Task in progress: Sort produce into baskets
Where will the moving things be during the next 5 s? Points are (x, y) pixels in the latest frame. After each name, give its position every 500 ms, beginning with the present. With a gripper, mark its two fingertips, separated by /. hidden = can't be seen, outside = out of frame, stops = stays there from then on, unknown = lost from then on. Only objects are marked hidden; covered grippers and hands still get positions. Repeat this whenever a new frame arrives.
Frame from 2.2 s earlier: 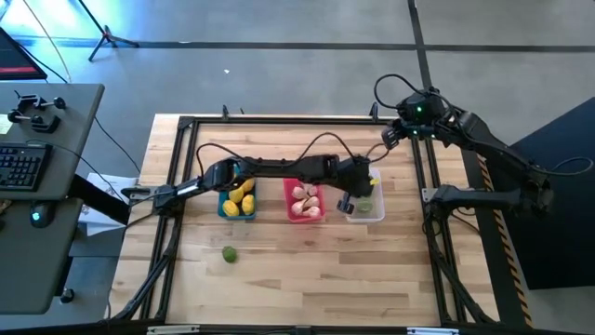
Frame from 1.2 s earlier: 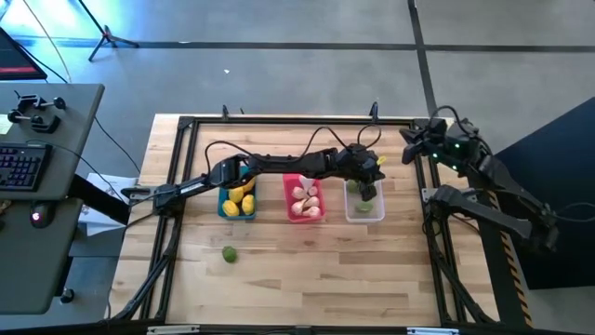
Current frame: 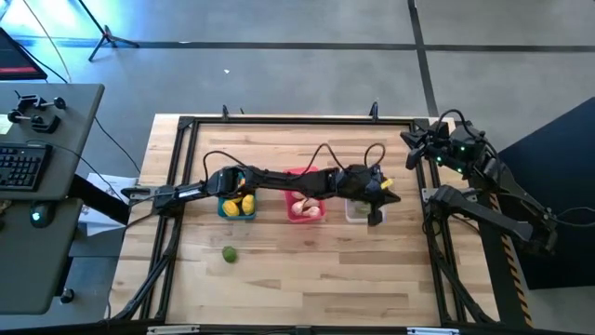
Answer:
robot's left gripper: (400, 199)/(400, 199) (395, 225)/(395, 225) (358, 203)/(358, 203) (302, 205)/(302, 205) (277, 202)/(277, 202) (235, 219)/(235, 219) (231, 241)/(230, 243) (234, 250)/(223, 261) (235, 246)/(224, 257) (232, 247)/(225, 254) (248, 234)/(244, 242)

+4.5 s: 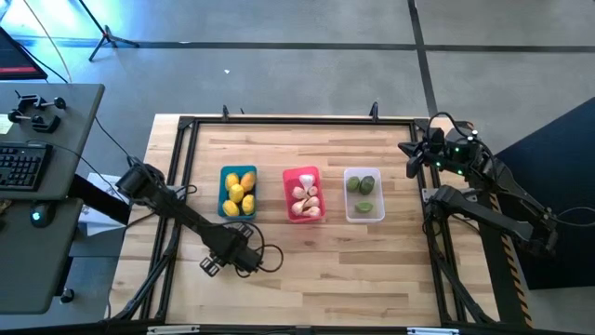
robot's left gripper: (232, 247)/(225, 254) (248, 234)/(244, 242) (320, 187)/(322, 196) (364, 186)/(368, 193) (367, 188)/(371, 195) (370, 182)/(377, 192) (377, 175)/(383, 185) (382, 167)/(382, 168) (380, 161)/(380, 161) (374, 163)/(374, 163) (324, 158)/(324, 158)
robot's right gripper: (399, 145)/(399, 145) (399, 145)/(399, 145) (399, 145)/(399, 145) (399, 145)/(399, 145) (399, 145)/(399, 145) (399, 144)/(399, 144) (399, 144)/(399, 144) (398, 145)/(398, 145) (395, 150)/(395, 150) (395, 152)/(395, 152) (388, 156)/(388, 156)

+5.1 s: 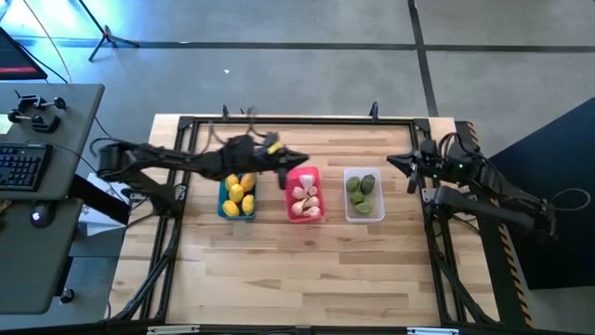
robot's left gripper: (312, 157)/(312, 157) (264, 155)/(264, 155) (241, 159)/(241, 159) (227, 168)/(227, 168) (233, 170)/(233, 170) (238, 175)/(238, 175) stops
robot's right gripper: (387, 158)/(387, 158) (385, 165)/(385, 165) (376, 174)/(376, 174) (382, 173)/(382, 173) (377, 173)/(377, 173) (374, 177)/(374, 177) stops

